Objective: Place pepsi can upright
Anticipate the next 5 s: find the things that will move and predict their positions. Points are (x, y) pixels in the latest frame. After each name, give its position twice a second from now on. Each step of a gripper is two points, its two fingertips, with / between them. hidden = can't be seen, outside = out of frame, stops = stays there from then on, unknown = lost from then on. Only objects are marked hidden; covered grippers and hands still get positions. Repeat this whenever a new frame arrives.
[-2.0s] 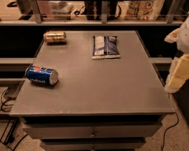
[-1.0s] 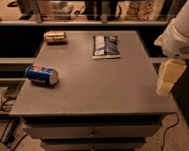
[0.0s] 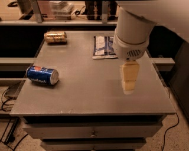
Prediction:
robot gripper: (128, 93)/(124, 46) (124, 92)/(121, 46) (110, 89)/(108, 43) (96, 85)/(96, 41) (87, 82)/(88, 38) (78, 84)/(79, 40) (63, 86)/(65, 42) (50, 88)/(54, 45) (44, 90)/(49, 48) (43, 91)/(48, 52) (41, 92)/(47, 55)

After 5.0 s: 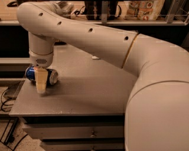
blue pepsi can: (42, 75) (39, 73) (36, 71) (38, 66) (39, 61) (42, 57) (47, 57) (50, 59) (53, 59) (54, 60) (56, 61)
robot gripper: (41, 92)/(47, 55) (39, 86)/(44, 59) (37, 80)/(40, 63) (38, 75)/(40, 57) (39, 70)/(39, 51) (41, 67)/(40, 47) (46, 67)/(46, 48) (49, 68)/(50, 49) (50, 69)/(53, 50) (51, 69)/(55, 51) (52, 69)/(56, 52)

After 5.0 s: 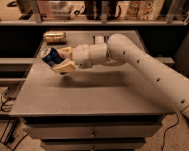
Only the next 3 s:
blue pepsi can: (56, 61) (58, 63) (61, 64) (60, 65) (60, 65) (61, 65) (63, 66)
robot gripper: (52, 69)/(56, 52) (54, 71)/(59, 54) (56, 73)/(61, 57) (56, 73)/(61, 57) (56, 73)/(61, 57) (58, 76)/(64, 57) (64, 85)/(71, 58)

